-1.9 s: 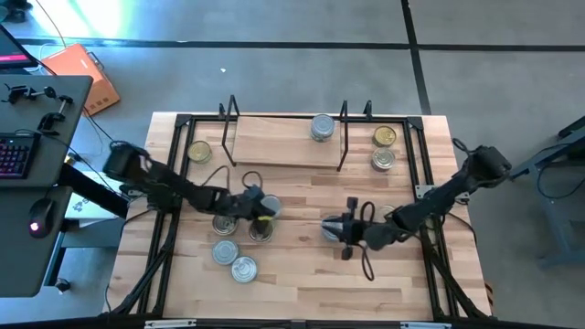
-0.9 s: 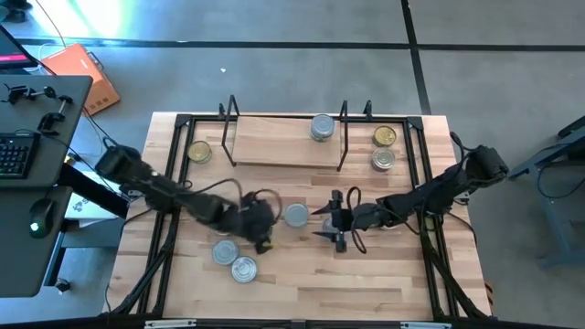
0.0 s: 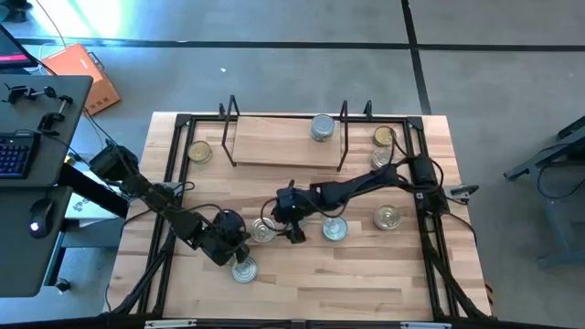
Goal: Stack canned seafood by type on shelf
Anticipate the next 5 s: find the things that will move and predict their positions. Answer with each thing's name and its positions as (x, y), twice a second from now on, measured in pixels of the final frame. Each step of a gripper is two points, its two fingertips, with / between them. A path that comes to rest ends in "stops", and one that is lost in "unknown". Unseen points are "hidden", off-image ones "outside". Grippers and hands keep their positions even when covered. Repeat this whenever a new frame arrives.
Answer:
silver pull-tab can: (262, 229) (264, 227) (265, 225) (264, 228) (269, 230) (269, 232) (271, 222) (277, 195) (283, 169) (289, 143) (290, 134)
robot's left gripper: (251, 235)/(251, 235) (256, 225)/(256, 225) (253, 222)/(253, 222) (251, 220)/(251, 220) (251, 231)/(251, 231) (260, 229)/(260, 229) (258, 223)/(258, 223) (255, 215)/(255, 215) stops
robot's right gripper: (277, 235)/(272, 216) (273, 237)/(269, 217) (271, 235)/(269, 218) (274, 238)/(274, 220) (279, 240)/(276, 221) (275, 244)/(271, 222) (272, 240)/(271, 220) (281, 178)/(289, 160) (287, 140)/(300, 127) (289, 141)/(301, 127) (286, 145)/(298, 131)

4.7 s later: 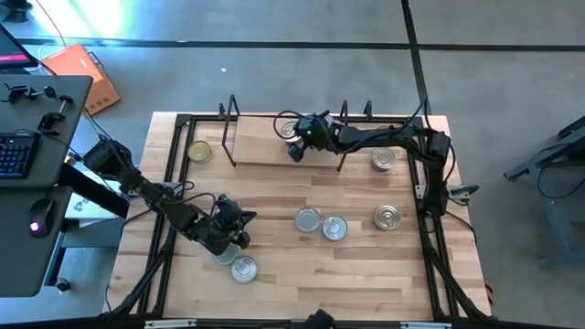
robot's left gripper: (256, 213)/(256, 213) (256, 213)/(256, 213) (259, 207)/(259, 207) (275, 164)/(275, 164) (287, 147)/(287, 147) (291, 147)/(291, 147) (293, 134)/(293, 134) (275, 139)/(275, 139) (272, 164)/(272, 164) (272, 171)/(272, 171) (268, 174)/(268, 174)
robot's right gripper: (288, 143)/(300, 128) (287, 145)/(298, 131) (286, 148)/(298, 132) (287, 154)/(297, 136) (286, 154)/(296, 136) (292, 156)/(302, 138) (293, 160)/(300, 142) (293, 149)/(294, 146) (295, 136)/(295, 136) (297, 132)/(297, 132) (296, 127)/(296, 127)

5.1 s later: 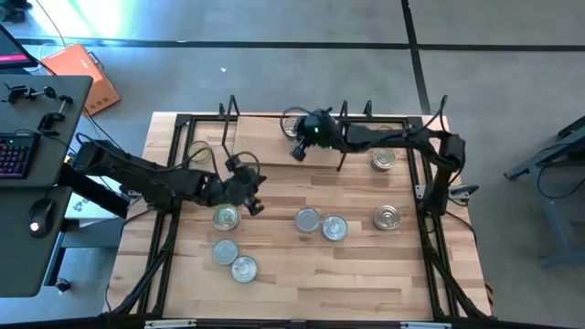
silver pull-tab can: (226, 218) (227, 218) (228, 218) (238, 213) (257, 203) (263, 197) (257, 197) (255, 202) (256, 202) (263, 205) (270, 207)
robot's left gripper: (266, 177)/(266, 177) (240, 214)/(240, 214) (213, 220)/(213, 220) (229, 224)/(229, 224) (251, 213)/(251, 213) (257, 207)/(257, 207) (258, 208)/(258, 208) (247, 229)/(247, 229) (246, 202)/(246, 202) (255, 200)/(255, 200) (245, 208)/(246, 208)
robot's right gripper: (291, 134)/(291, 134) (286, 219)/(286, 219) (293, 226)/(293, 226) (282, 217)/(282, 208) (280, 210)/(280, 188) (269, 210)/(268, 189) (264, 209)/(263, 191) (269, 212)/(269, 199) (265, 214)/(264, 193) (264, 217)/(262, 198) (271, 221)/(270, 201)

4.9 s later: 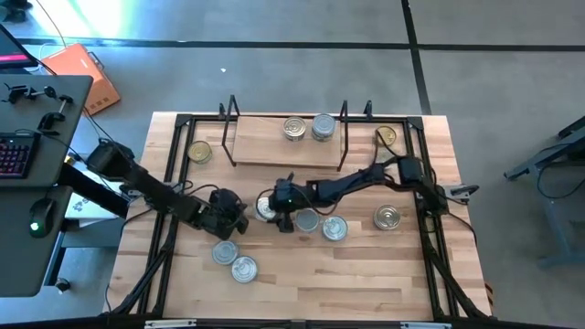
silver pull-tab can: (266, 208) (284, 203) (287, 178) (289, 154) (290, 150) stops
robot's left gripper: (247, 206)/(247, 206) (245, 210)/(245, 210) (245, 208)/(245, 208) (245, 207)/(245, 207) (260, 202)/(260, 202) (284, 156)/(284, 156) (295, 154)/(295, 154) (294, 156)/(294, 156) (294, 154)/(294, 154) (292, 148)/(292, 148) (294, 145)/(294, 145)
robot's right gripper: (268, 221)/(268, 202) (291, 214)/(287, 194) (284, 172)/(291, 154) (286, 163)/(297, 148) (288, 161)/(300, 145) (289, 163)/(300, 146) (290, 164)/(301, 147) (297, 168)/(307, 151) (300, 171)/(309, 152) (313, 186)/(321, 162) (325, 213)/(330, 188)

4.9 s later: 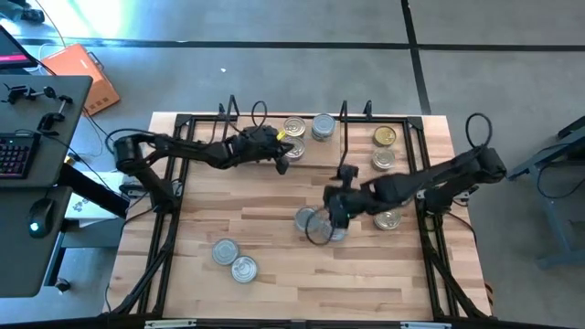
blue-grey tin can: (243, 269) (243, 269) (243, 269) (244, 269) (250, 263) (263, 247) (276, 232) (275, 229) (275, 227) (272, 224) (268, 217)
robot's left gripper: (294, 145)/(294, 145) (271, 196)/(271, 196) (228, 249)/(228, 249) (226, 276)/(226, 276) (261, 261)/(261, 261) (279, 229)/(279, 229) (259, 239)/(259, 239) (265, 233)/(265, 233) (266, 228)/(266, 228) (264, 227)/(264, 227) (240, 223)/(240, 223)
robot's right gripper: (325, 206)/(330, 181) (316, 248)/(315, 222) (306, 252)/(305, 226) (301, 248)/(299, 222) (300, 246)/(298, 220) (298, 237)/(298, 211) (288, 239)/(285, 215) (281, 241)/(277, 218) (279, 238)/(276, 216) (276, 237)/(273, 217) (274, 228)/(273, 206)

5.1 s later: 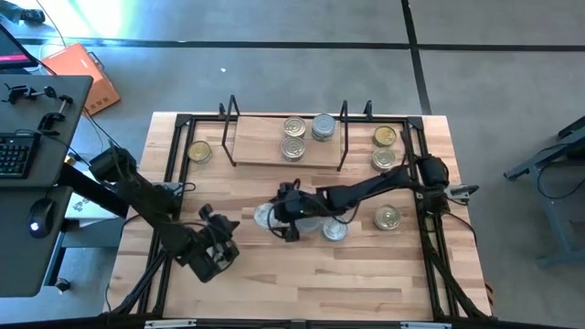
blue-grey tin can: (267, 216) (253, 154) (256, 150) (259, 146) (261, 143) (262, 144) (264, 145) (263, 148) (261, 150) stops
robot's left gripper: (240, 222)/(240, 222) (242, 215)/(242, 215) (235, 155)/(235, 155) (255, 135)/(255, 135) (259, 131)/(259, 131) (259, 149)/(259, 149) (256, 153)/(256, 153) (258, 161)/(258, 161) (253, 163)/(253, 163) (255, 178)/(255, 178) (255, 159)/(255, 159)
robot's right gripper: (269, 225)/(268, 203) (253, 163)/(259, 142) (256, 140)/(265, 124) (258, 147)/(265, 130) (260, 153)/(267, 136) (260, 155)/(267, 137) (261, 159)/(266, 140) (261, 162)/(265, 142) (259, 159)/(265, 139) (258, 162)/(263, 142) (259, 167)/(262, 147)

